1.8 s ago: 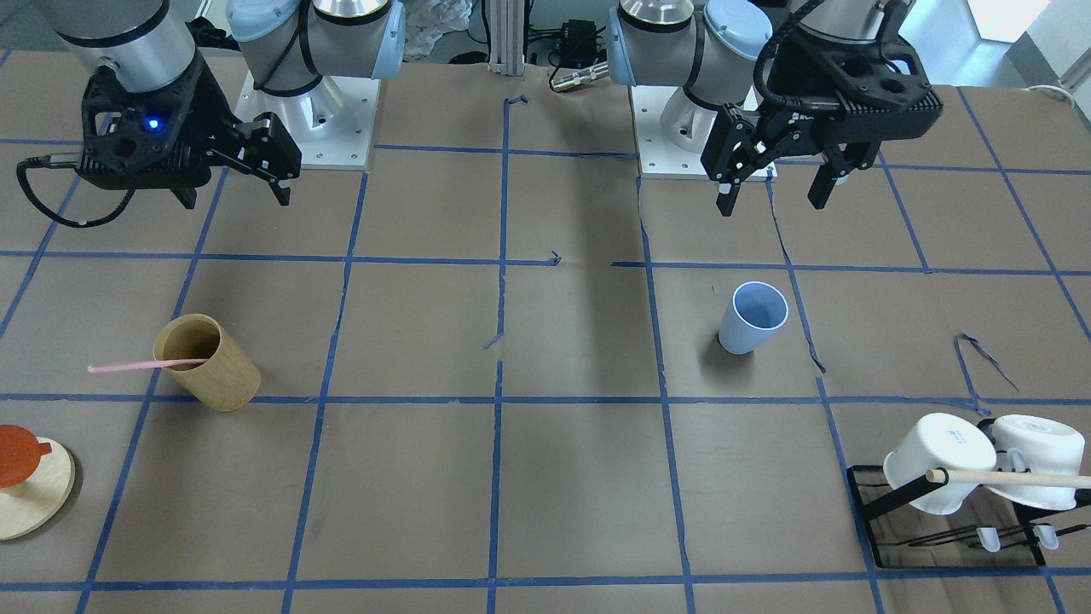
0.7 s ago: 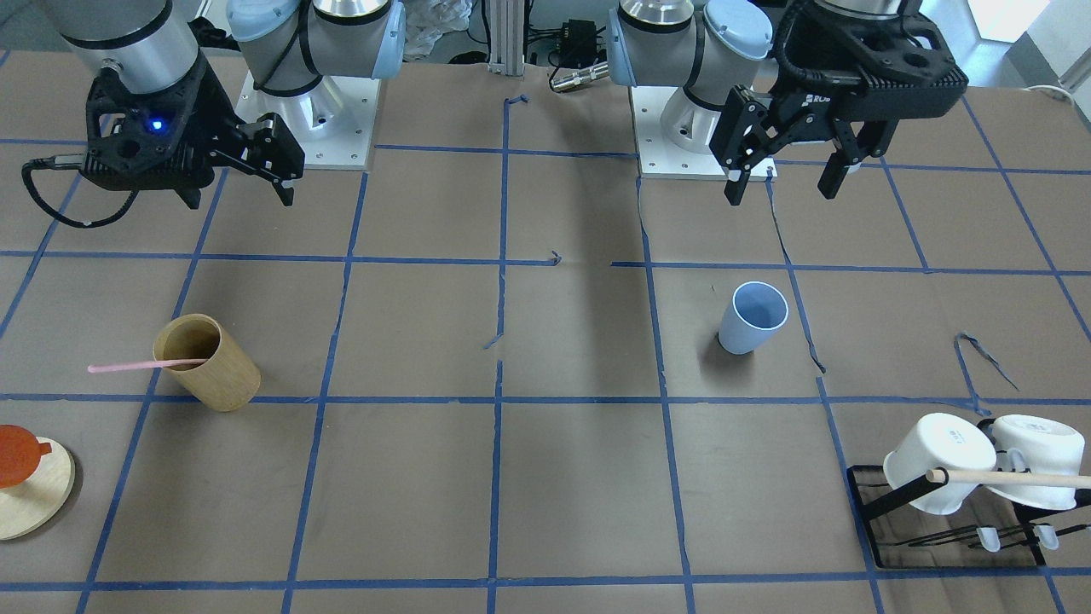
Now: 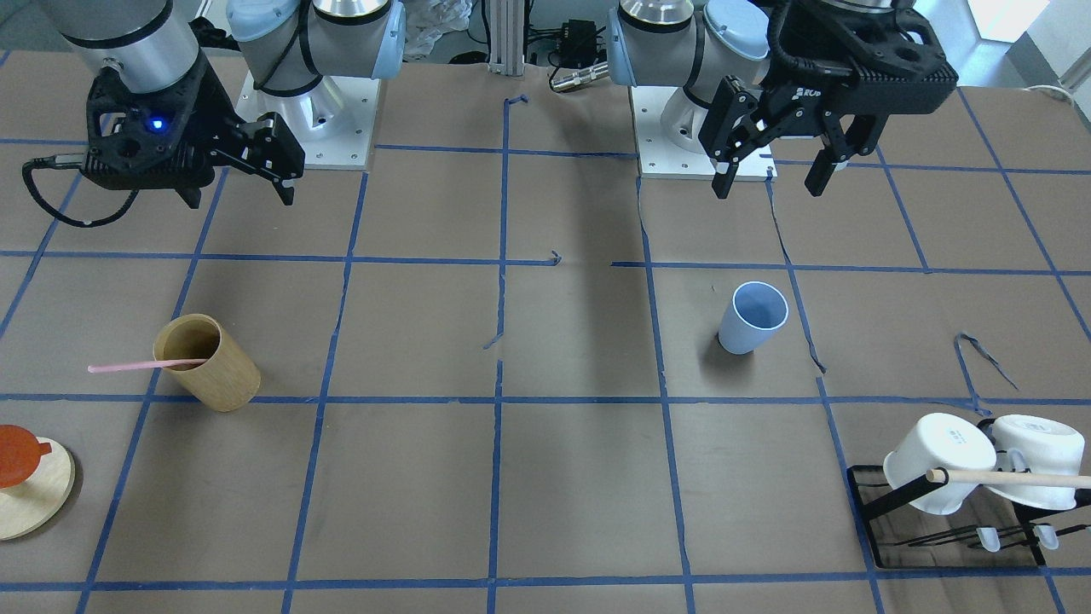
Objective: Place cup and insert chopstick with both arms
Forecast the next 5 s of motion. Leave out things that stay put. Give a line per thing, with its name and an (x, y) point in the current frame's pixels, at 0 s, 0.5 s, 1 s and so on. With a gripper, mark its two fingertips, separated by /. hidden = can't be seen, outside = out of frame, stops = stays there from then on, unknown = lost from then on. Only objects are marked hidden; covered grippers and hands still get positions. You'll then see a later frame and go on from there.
light blue cup: (752, 317) (752, 317) (752, 317) (752, 317) (752, 317) (752, 317) (745, 320) (738, 324) (691, 324) (576, 319) (519, 315)
pink chopstick: (159, 363) (159, 363) (159, 363) (159, 363) (159, 363) (159, 363) (161, 363) (164, 363) (166, 362) (167, 359) (163, 340)
robot's left gripper: (809, 190)/(723, 194) (820, 184)/(733, 188) (914, 201)/(832, 200) (903, 263)/(838, 264) (839, 288)/(783, 292) (808, 296)/(757, 300) (784, 306)/(756, 310) (767, 316)/(764, 317) (679, 314)/(676, 314) (588, 306)/(585, 306) (545, 304)/(542, 305)
robot's right gripper: (288, 200)/(204, 202) (288, 199)/(203, 201) (255, 220)/(172, 216) (185, 294)/(110, 279) (160, 340)/(100, 321) (154, 372)/(103, 353) (140, 377)/(114, 367) (127, 384)/(107, 376) (123, 383)/(111, 379) (113, 377)/(107, 375) (107, 358)/(101, 355)

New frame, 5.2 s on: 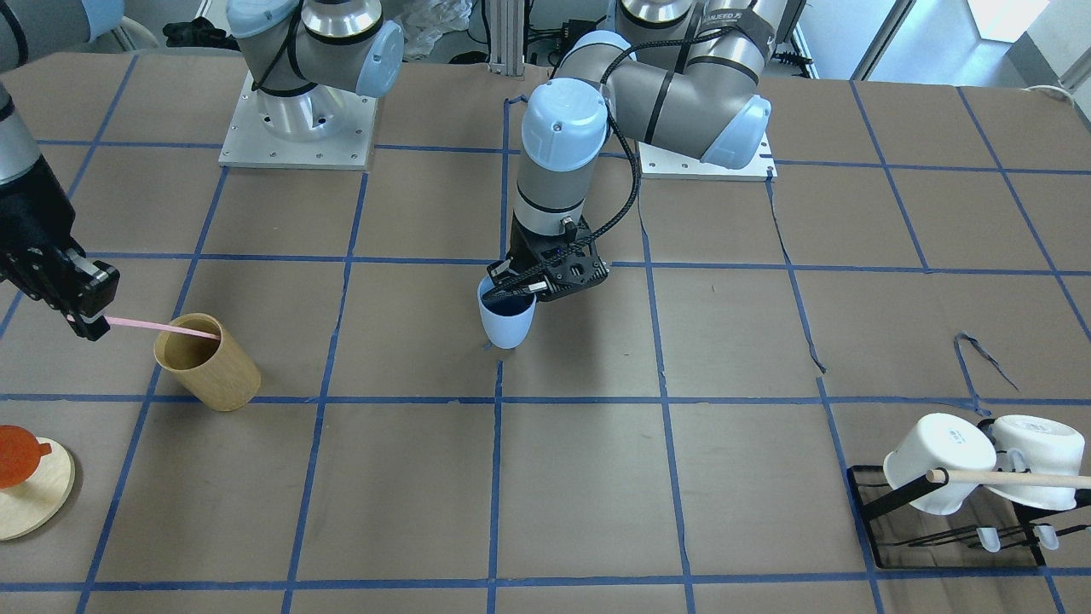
pink chopstick: (160, 327) (132, 295) (155, 275) (297, 281) (412, 287) (473, 293) (498, 293) (501, 288) (501, 305) (501, 319) (501, 319)
robot's left gripper: (533, 300)/(530, 301) (527, 296)/(520, 299) (557, 287)/(511, 299) (701, 244)/(631, 251) (826, 205)/(741, 209) (853, 189)/(766, 195) stops
robot's right gripper: (99, 336)/(92, 333) (38, 288)/(30, 286) (113, 268)/(105, 266) (259, 277)/(250, 276) (400, 274)/(391, 272) (477, 278)/(469, 276) (482, 274)/(474, 272) (487, 268)/(480, 266) (496, 268)/(475, 262) (525, 258)/(445, 239) (458, 261)/(374, 246)

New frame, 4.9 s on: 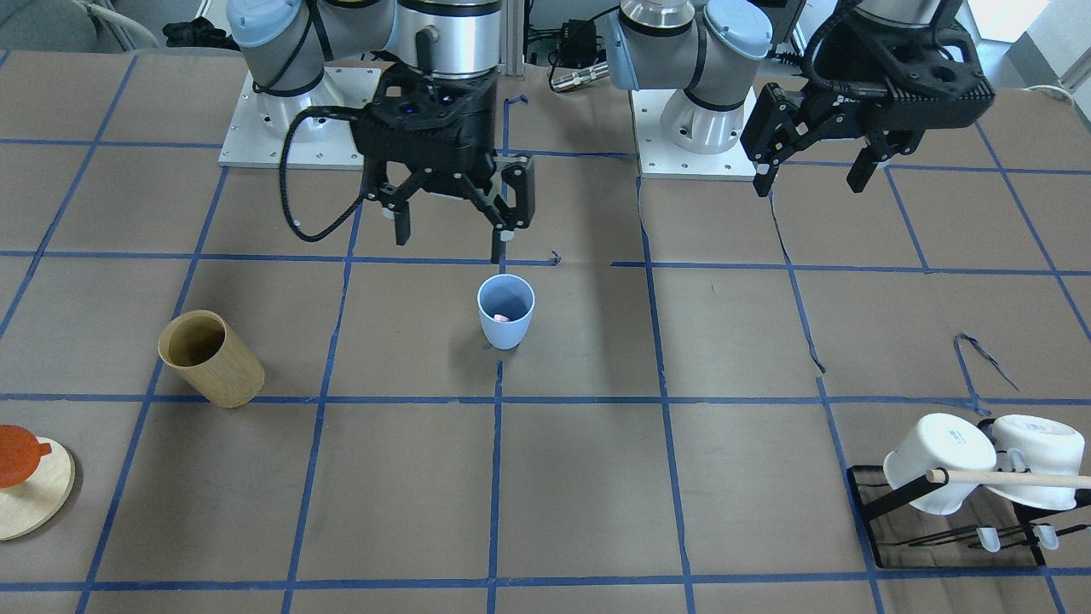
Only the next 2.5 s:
robot's right gripper: (470, 261)/(386, 245) (340, 262)/(255, 253) (262, 217)/(174, 219) (268, 182)/(184, 179) (272, 171)/(187, 167) (277, 170)/(192, 166)

